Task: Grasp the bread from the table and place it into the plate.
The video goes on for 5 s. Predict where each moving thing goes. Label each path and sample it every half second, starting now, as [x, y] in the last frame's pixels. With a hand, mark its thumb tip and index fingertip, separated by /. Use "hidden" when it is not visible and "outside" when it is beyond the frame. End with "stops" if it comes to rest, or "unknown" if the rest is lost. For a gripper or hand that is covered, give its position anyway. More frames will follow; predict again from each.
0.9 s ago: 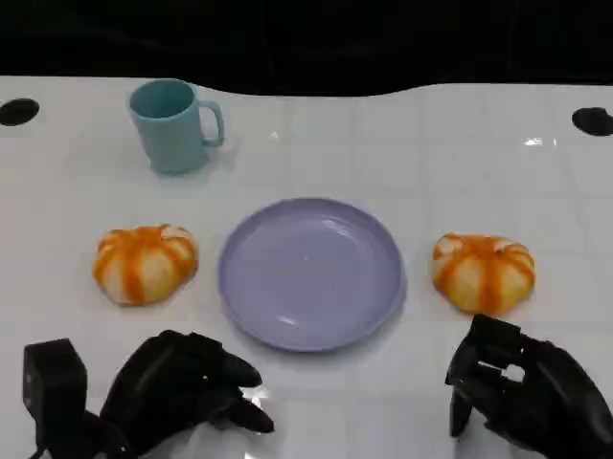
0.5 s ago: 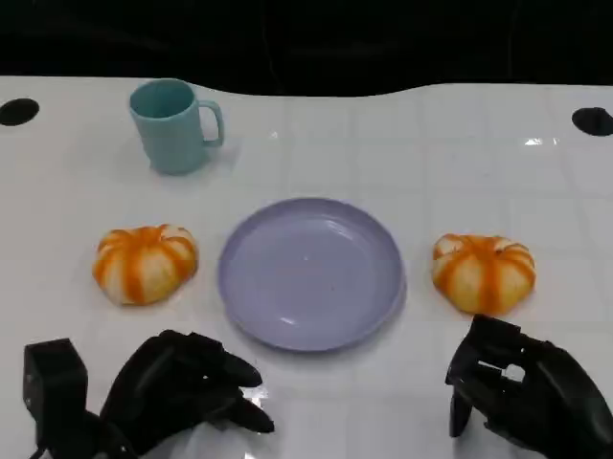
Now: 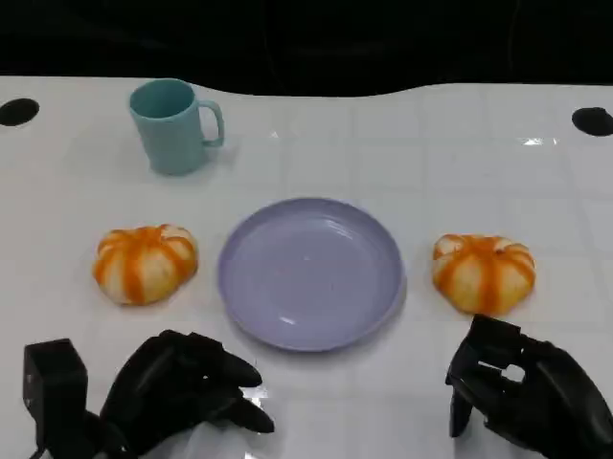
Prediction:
orange-striped bread roll: [484, 273] [484, 273] [484, 273] [484, 273] [484, 273] [484, 273] [478, 263] [474, 217] [444, 201] [348, 243] [330, 268]
left robot hand: [271, 427]/[260, 381] [271, 427]/[260, 381] [272, 426]/[260, 379] [273, 424]/[261, 378] [274, 424]/[262, 378] [275, 425]/[262, 379] [276, 427]/[264, 381] [278, 427]/[265, 382] [279, 431]/[267, 385] stops
right robot hand: [448, 381]/[455, 434] [452, 355]/[440, 339] [462, 342]/[445, 288] [473, 329]/[451, 236] [475, 324]/[449, 224] [471, 323]/[442, 238] [454, 305]/[431, 233] [446, 265]/[431, 221] [417, 250]/[402, 208] [340, 293]/[313, 256] [325, 319]/[288, 271]

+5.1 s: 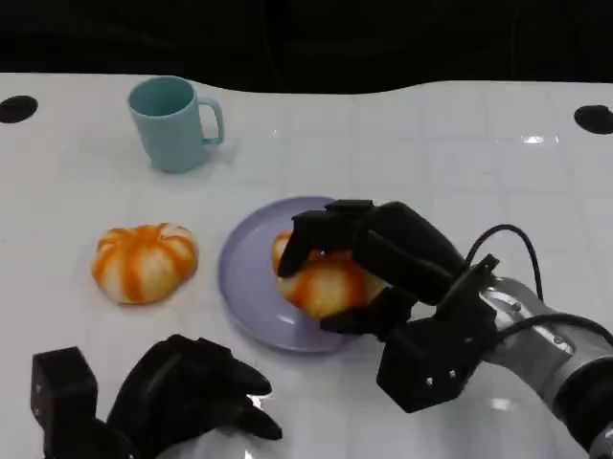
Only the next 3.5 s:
orange-striped bread roll: [327, 273] [296, 293] [302, 303] stops
right robot hand: [322, 324]/[283, 274] [318, 315]/[271, 220] [348, 326]/[308, 213] [387, 339]/[371, 298] [425, 360]/[438, 382] [443, 391]/[458, 432] [444, 388]/[459, 436] [439, 398]/[458, 448]

